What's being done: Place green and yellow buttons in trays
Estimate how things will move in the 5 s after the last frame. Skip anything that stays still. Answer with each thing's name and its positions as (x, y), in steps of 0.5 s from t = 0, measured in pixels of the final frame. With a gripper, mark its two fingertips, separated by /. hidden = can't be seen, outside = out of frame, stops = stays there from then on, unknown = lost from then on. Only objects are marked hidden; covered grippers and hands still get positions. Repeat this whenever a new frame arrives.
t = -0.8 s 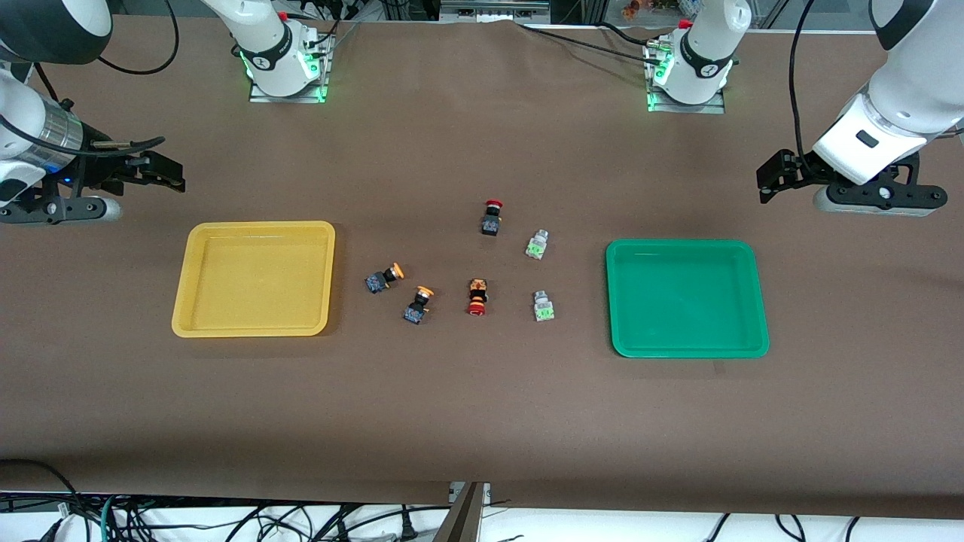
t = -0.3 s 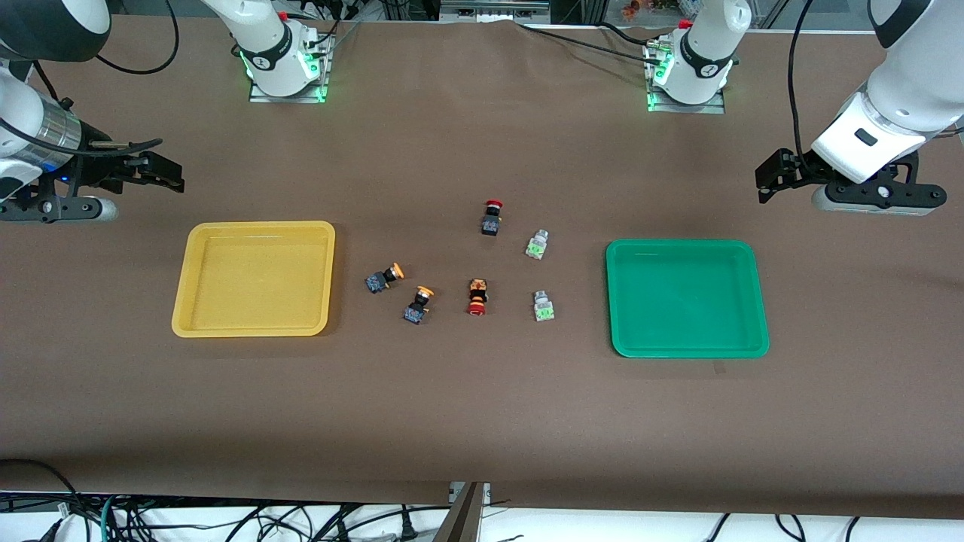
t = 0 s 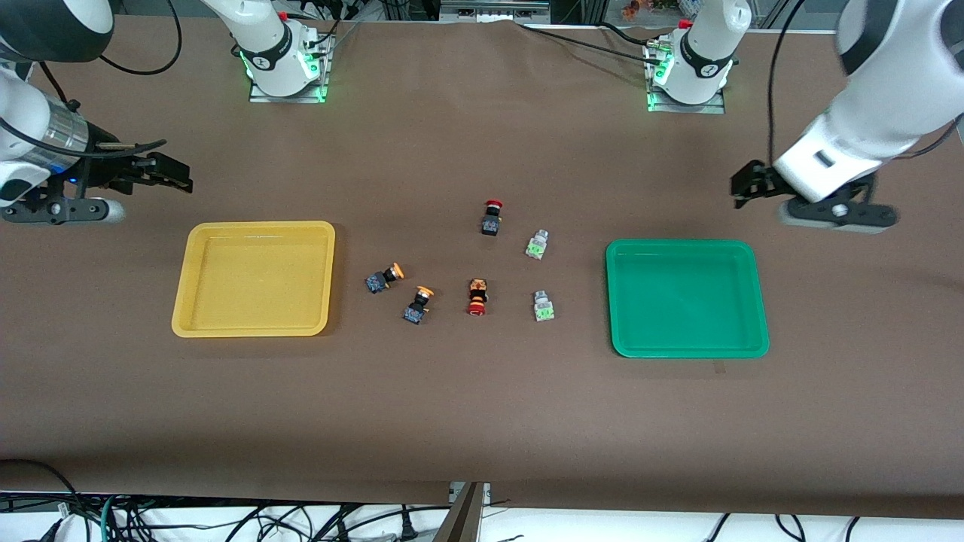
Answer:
yellow button with black body: (384, 279) (384, 279) (384, 279) (384, 279) (380, 277) (369, 276) (287, 270) (248, 265) hidden hidden (253, 265)
green and white button: (542, 306) (542, 306) hidden hidden hidden hidden (664, 309) stops
robot's left gripper: (738, 204)/(797, 210) (594, 265)/(644, 270) (539, 332)/(581, 329) (517, 310)/(555, 306) (536, 312)/(553, 310) (627, 311)/(646, 314) (640, 306)/(672, 316) (540, 259)/(578, 275) (521, 248)/(555, 264) (532, 248)/(547, 255) (621, 283)/(639, 290)
robot's right gripper: (135, 190)/(189, 189) (258, 232)/(304, 242) (328, 252)/(361, 277) (367, 251)/(391, 280) (366, 260)/(388, 286) (360, 274)/(372, 289) (262, 266)/(278, 280) (237, 261)/(254, 272) (244, 264)/(281, 284) (343, 286)/(372, 313) (394, 296)/(419, 323)

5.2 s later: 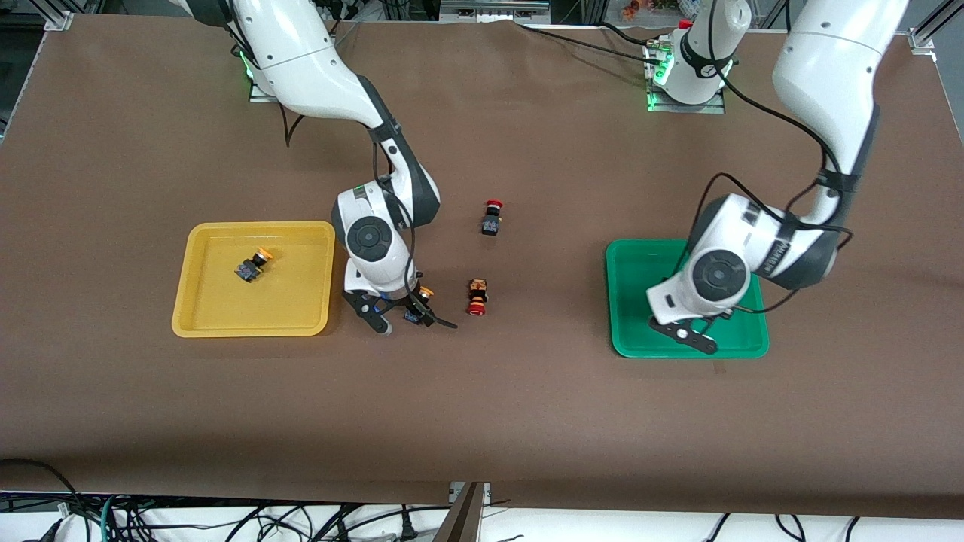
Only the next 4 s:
yellow button with black body: (417, 304) (395, 302) (332, 293) (295, 284) stops
robot's left gripper: (681, 300)/(698, 308) (697, 304)/(733, 317) (731, 296)/(790, 310) (788, 235)/(850, 238) (790, 216)/(854, 218) (789, 217)/(852, 219) stops
robot's right gripper: (401, 294)/(426, 319) (405, 307)/(416, 319) (316, 289)/(332, 299) (284, 283)/(299, 291) (283, 273)/(317, 290) (236, 260)/(279, 279) (157, 224)/(207, 240) (117, 202)/(172, 209) (114, 187)/(167, 183)

